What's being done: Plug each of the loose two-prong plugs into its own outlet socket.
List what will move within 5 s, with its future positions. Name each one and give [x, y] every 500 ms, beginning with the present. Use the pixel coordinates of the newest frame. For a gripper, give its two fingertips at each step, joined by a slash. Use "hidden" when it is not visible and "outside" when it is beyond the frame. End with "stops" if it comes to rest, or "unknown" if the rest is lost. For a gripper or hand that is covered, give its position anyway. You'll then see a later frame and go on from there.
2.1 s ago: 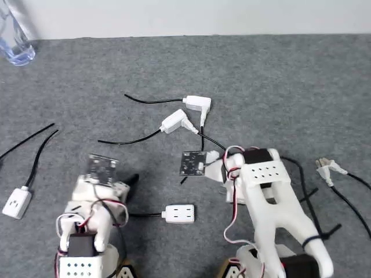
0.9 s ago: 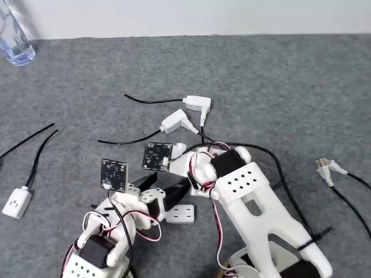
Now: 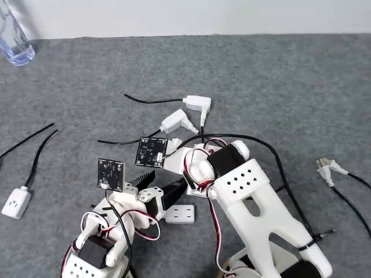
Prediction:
white outlet socket with black cord: [178, 214] [178, 214] [178, 214] [178, 214] [178, 214] [178, 214] [179, 215] [177, 214] [177, 214] [178, 213] [179, 196]
left gripper: [155, 170]/[186, 179] [154, 171]/[186, 180] [135, 172]/[158, 176] [117, 173]/[129, 172] [99, 177]/[113, 171] [85, 185]/[116, 173] stops
right gripper: [193, 189]/[195, 180] [194, 203]/[197, 193] [194, 204]/[195, 195] [193, 205]/[194, 196] [191, 210]/[191, 201] [188, 218]/[186, 209] [187, 219]/[185, 210] [186, 219]/[185, 210] [185, 220]/[185, 210] [183, 220]/[182, 209] [185, 202]/[185, 192]

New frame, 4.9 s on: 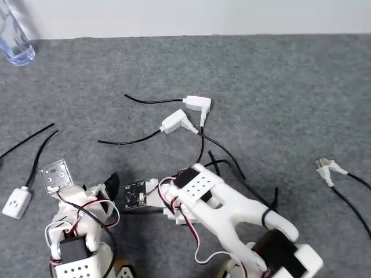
white outlet socket with black cord: [179, 213] [179, 130] [197, 112] [215, 94] [221, 93] [218, 97] stops
left gripper: [85, 185]/[116, 173] [85, 185]/[116, 173] [85, 185]/[116, 173] [85, 185]/[116, 173] [85, 185]/[116, 173] [85, 185]/[116, 173] [85, 185]/[116, 173] [75, 188]/[106, 175] [51, 196]/[81, 180] [3, 229]/[26, 214] outside
right gripper: [184, 218]/[183, 207] [191, 141]/[194, 131] [205, 123]/[210, 114] [219, 105]/[226, 96] [223, 105]/[234, 92] [232, 104]/[246, 89] [251, 129]/[266, 115] [250, 166]/[266, 155] [242, 192]/[260, 185] [241, 196]/[259, 189] [241, 197]/[259, 190]

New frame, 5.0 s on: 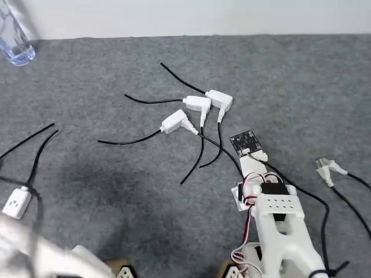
white outlet socket with black cord: [18, 201] [18, 201] [18, 201] [21, 194] [50, 181] [139, 215] [157, 203] [177, 199] [176, 200] [175, 202] [173, 203]
left gripper: outside outside [5, 194]/[33, 202] [10, 190]/[34, 201] [41, 174]/[57, 191] [135, 205]/[135, 227] [154, 192]/[158, 214] [173, 189]/[177, 210] [172, 190]/[176, 212] [170, 192]/[176, 213] [169, 193]/[175, 215]
right gripper: [241, 197]/[259, 190] [241, 196]/[258, 189] [240, 196]/[257, 189] [240, 196]/[257, 189] [245, 194]/[262, 188] [264, 187]/[282, 186] stops

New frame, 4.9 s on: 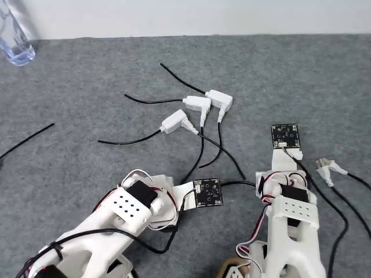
white outlet socket with black cord: [174, 203] [171, 203] [172, 199] [170, 194] [169, 193] [172, 195] [175, 199] [178, 203] stops
left gripper: [169, 193]/[175, 214] [167, 193]/[173, 220] [166, 185]/[173, 212] [165, 182]/[172, 205] [165, 182]/[171, 206] [168, 183]/[174, 207] [171, 184]/[179, 209] [175, 185]/[183, 210] [134, 179]/[149, 191] [81, 171]/[105, 168] [90, 182]/[114, 182]
right gripper: [264, 185]/[282, 184] [264, 185]/[282, 184] [263, 186]/[281, 184] [263, 186]/[281, 184] [263, 186]/[281, 184] [263, 186]/[281, 184] [263, 186]/[282, 184] [264, 186]/[282, 184] [277, 182]/[296, 179] [294, 177]/[314, 173] [316, 179]/[334, 172]

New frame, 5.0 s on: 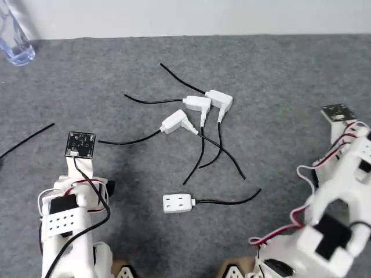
white two-prong plug with black cord: hidden hidden hidden [278, 178] [234, 187] [232, 186] [231, 185] hidden [231, 185] stops
right gripper: [316, 179]/[334, 172] [317, 177]/[334, 171] [310, 177]/[320, 171] [280, 184]/[284, 174] [238, 192]/[237, 182] [237, 190]/[237, 180] [238, 190]/[236, 179] [238, 200]/[236, 179] [232, 193]/[231, 177] [232, 188]/[230, 175] [235, 184]/[233, 173]

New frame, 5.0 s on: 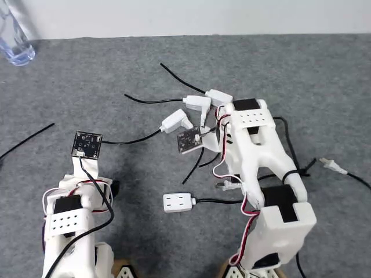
white two-prong plug with black cord: [231, 185] [232, 184] [231, 180] [232, 178] [230, 180] [228, 181] [227, 181] [225, 184] [215, 188] [205, 192] [194, 187]
left gripper: [94, 182]/[118, 182] [94, 182]/[119, 183] [94, 182]/[119, 183] [94, 182]/[119, 183] [94, 182]/[119, 183] [95, 182]/[119, 183] [97, 182]/[121, 183] [102, 181]/[127, 182] [122, 174]/[150, 179] [141, 167]/[173, 175] [141, 167]/[172, 174]
right gripper: [235, 184]/[233, 173] [233, 185]/[232, 175] [228, 184]/[227, 174] [232, 181]/[231, 171] [233, 184]/[232, 174] [232, 186]/[231, 176] [231, 187]/[230, 177] [228, 191]/[227, 180] [218, 194]/[219, 184] [208, 197]/[210, 187] [196, 193]/[198, 183]

